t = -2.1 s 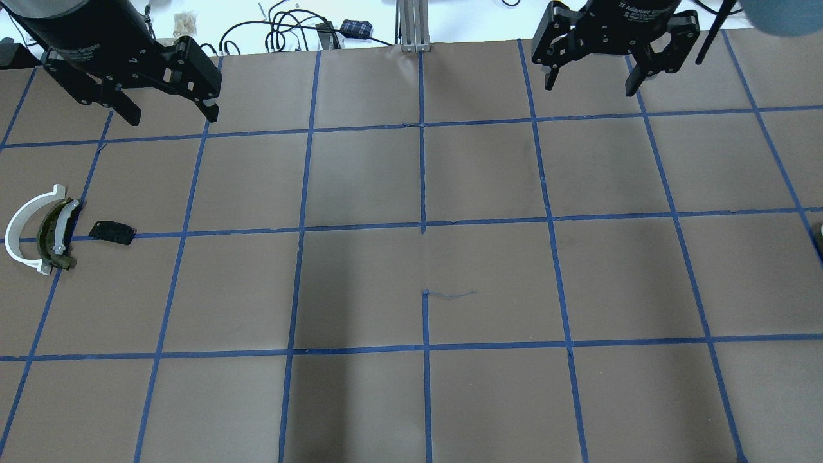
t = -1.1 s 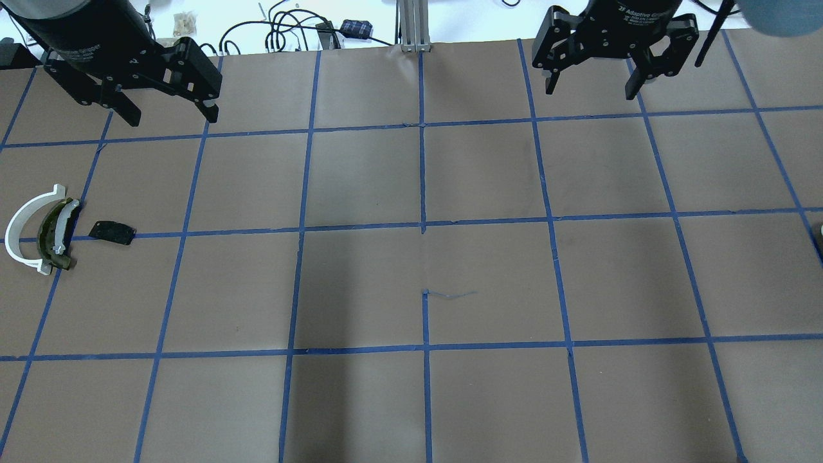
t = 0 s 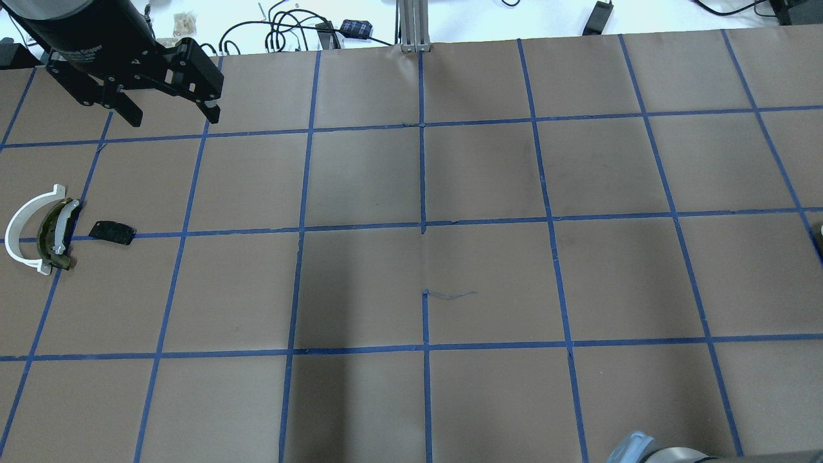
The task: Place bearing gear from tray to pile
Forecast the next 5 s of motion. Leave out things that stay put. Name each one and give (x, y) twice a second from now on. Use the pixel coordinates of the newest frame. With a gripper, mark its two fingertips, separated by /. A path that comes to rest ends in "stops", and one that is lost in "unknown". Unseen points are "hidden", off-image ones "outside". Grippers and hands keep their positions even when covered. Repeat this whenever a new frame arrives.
small black bearing gear: hidden hidden hidden hidden hidden hidden hidden hidden (567, 215) (429, 238) (408, 254)
robot's right gripper: outside outside outside outside outside outside outside (751, 213)/(759, 210) (542, 215)/(551, 214) (421, 238)/(429, 238) (428, 206)/(463, 202)

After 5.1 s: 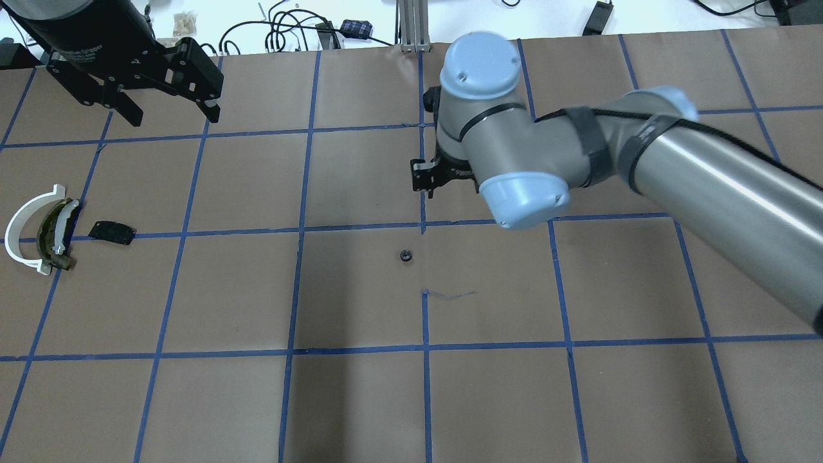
small black bearing gear: (406, 256) (406, 256) (406, 256) (406, 256) (406, 256) (406, 256) (400, 253) (373, 241) (310, 230) (177, 232) (84, 272)
robot's left gripper: (139, 115)/(212, 113) (176, 140)/(245, 135) (310, 194)/(365, 188) (356, 219)/(405, 216) (383, 233)/(429, 231) (384, 249)/(427, 247) (392, 257)/(416, 256) (383, 253)/(397, 252) (309, 226)/(324, 225) (161, 232)/(177, 233) (76, 272)/(90, 274)
robot's right gripper: (438, 193)/(480, 188) (607, 133)/(665, 120) (822, 161)/outside outside outside outside outside outside outside outside (699, 190)/(713, 185)

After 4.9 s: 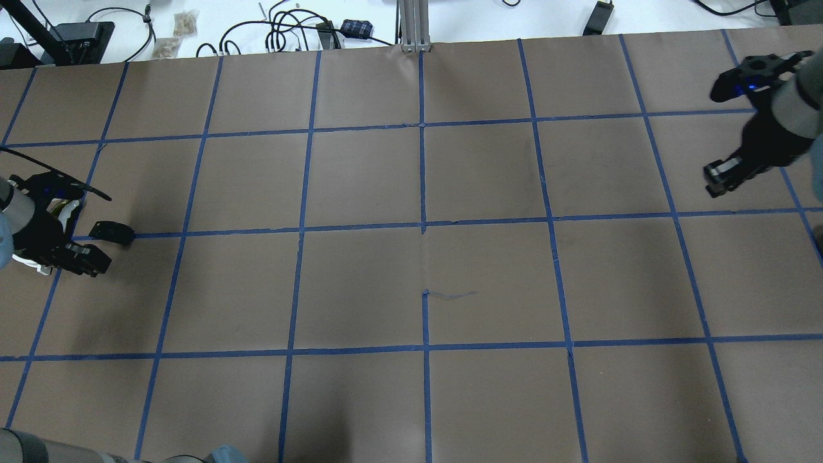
small black bearing gear: (723, 189) (542, 200) (427, 226) (423, 229) (423, 229) (423, 229) (423, 229) (423, 229) (422, 226) (397, 217) (289, 183)
robot's left gripper: (81, 268)/(96, 270) (75, 280)/(88, 281) (86, 269)/(99, 270) (72, 247)/(111, 250) (150, 199)/(194, 199) (311, 196)/(355, 190) (371, 219)/(415, 213) (396, 222)/(437, 217) (409, 231)/(428, 229) (402, 219)/(417, 217) (287, 182)/(303, 181)
robot's right gripper: (722, 191)/(735, 185) (526, 201)/(540, 199) (427, 225)/(439, 225) (431, 186)/(469, 185) (535, 129)/(597, 121) (565, 131)/(634, 120) (563, 122)/(633, 115) stops

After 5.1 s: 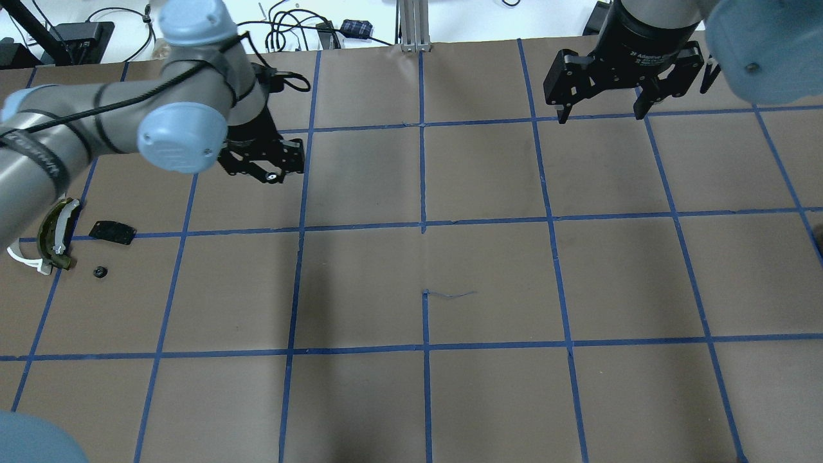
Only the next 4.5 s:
small black bearing gear: (271, 177) (167, 195) (93, 242) (95, 264) (102, 259) (112, 262) stops
robot's left gripper: (265, 180)/(282, 180) (158, 194)/(175, 194) (82, 244)/(97, 245) (87, 265)/(101, 265) (95, 258)/(108, 259) (95, 256)/(112, 257) (80, 241)/(114, 244) (125, 161)/(177, 157) (193, 133)/(256, 123) (164, 139)/(233, 135)

